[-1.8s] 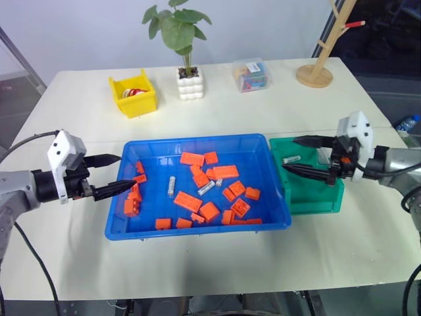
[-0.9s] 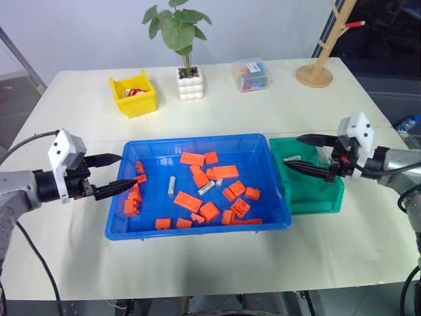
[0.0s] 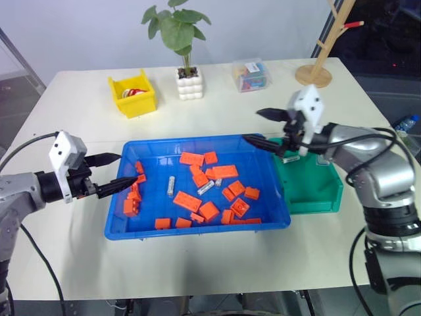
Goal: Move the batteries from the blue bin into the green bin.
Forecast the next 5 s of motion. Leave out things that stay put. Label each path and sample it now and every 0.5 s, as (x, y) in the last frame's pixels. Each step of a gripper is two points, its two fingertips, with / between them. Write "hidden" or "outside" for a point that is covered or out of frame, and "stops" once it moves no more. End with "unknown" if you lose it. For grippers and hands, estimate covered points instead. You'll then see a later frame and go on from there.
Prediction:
grey battery: (171, 186) (170, 185) (165, 185) (161, 185) (159, 185) (155, 186) (151, 187) (149, 186) (149, 187) (149, 190) (148, 192)
left gripper: (122, 156)/(138, 178) (120, 160)/(140, 178) (117, 163)/(137, 182) (117, 166)/(135, 185) (115, 172)/(131, 195) (113, 174)/(128, 199) (114, 172)/(130, 196) (114, 171)/(131, 195) stops
right gripper: (256, 112)/(241, 136) (209, 133)/(196, 156) (185, 159)/(173, 181) (176, 170)/(165, 191) (169, 174)/(158, 196) (160, 177)/(149, 199) (155, 177)/(144, 198) (151, 178)/(141, 198) (148, 181)/(146, 193) (149, 182)/(147, 193) (152, 185)/(146, 197)

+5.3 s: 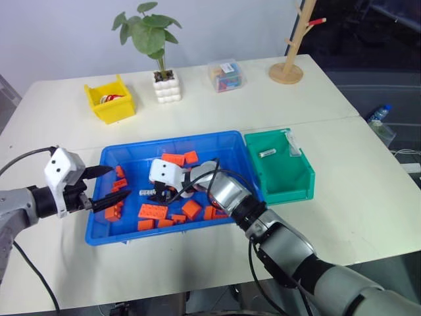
grey battery: (148, 192) (158, 169) (201, 136) (263, 135) (283, 151) (287, 164) (286, 163) hidden (282, 163) (282, 163) hidden
grey battery: hidden hidden (190, 187) (191, 187) (192, 187) (192, 187) (190, 188) (189, 188) (188, 188) (189, 187) (197, 167)
left gripper: (113, 169)/(132, 191) (116, 170)/(132, 195) (131, 154)/(144, 181) (152, 136)/(162, 161) (158, 132)/(167, 156) (156, 141)/(165, 167) (148, 159)/(157, 187) (142, 162)/(154, 191) (138, 161)/(152, 189) (137, 158)/(152, 185) (140, 157)/(155, 184)
right gripper: (151, 188)/(147, 198) (159, 165)/(157, 172) (202, 133)/(199, 139) (266, 131)/(260, 139) (293, 137)/(281, 150) (269, 135)/(254, 158) (208, 144)/(200, 174) (196, 169)/(189, 197) (194, 179)/(189, 205) (189, 183)/(187, 191) (198, 164)/(196, 171)

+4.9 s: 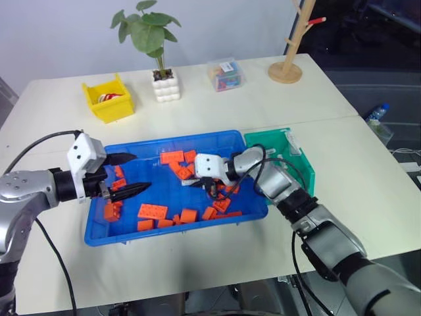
grey battery: (282, 163) hidden hidden (285, 163) hidden hidden hidden hidden hidden hidden (295, 166)
grey battery: (191, 182) (221, 168) (251, 168) (279, 169) hidden hidden hidden hidden hidden hidden (289, 171)
long orange brick: hidden hidden hidden (217, 157) (217, 158) (218, 158) (220, 157) (222, 156) (223, 155) (226, 155) (233, 144)
left gripper: (137, 156)/(151, 184) (151, 151)/(163, 179) (164, 145)/(174, 173) (177, 139)/(184, 167) (172, 138)/(181, 165) (167, 138)/(178, 165) (165, 136)/(177, 163) (163, 135)/(176, 161) stops
right gripper: (191, 178)/(190, 186) (227, 155)/(221, 167) (264, 144)/(251, 162) (296, 126)/(277, 151) (260, 128)/(243, 152) (226, 149)/(213, 170) (225, 148)/(215, 168) (224, 147)/(217, 167) (222, 148)/(219, 165) (223, 151)/(220, 160) (229, 140)/(227, 149)

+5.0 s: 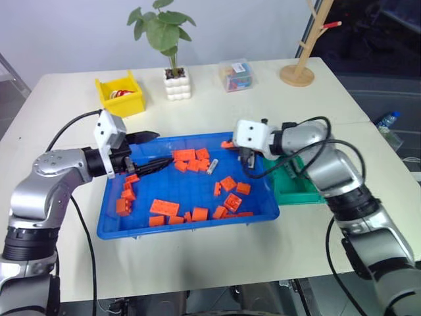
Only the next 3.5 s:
grey battery: (212, 167) (212, 167) (211, 166) (210, 166) (209, 165) (211, 164) (243, 153) (288, 151)
long orange brick: (233, 144) (228, 173) (224, 189) stops
left gripper: (160, 134)/(174, 159) (163, 137)/(177, 162) (162, 136)/(176, 162) (160, 148)/(172, 176) (162, 149)/(172, 177) (163, 148)/(173, 175) (173, 140)/(183, 168) (190, 130)/(197, 158)
right gripper: (229, 140)/(227, 149) (224, 169)/(223, 177) (226, 152)/(216, 179) (220, 151)/(209, 174) (213, 157)/(202, 179) (213, 158)/(205, 172) (246, 148)/(236, 162) (293, 144)/(278, 159)

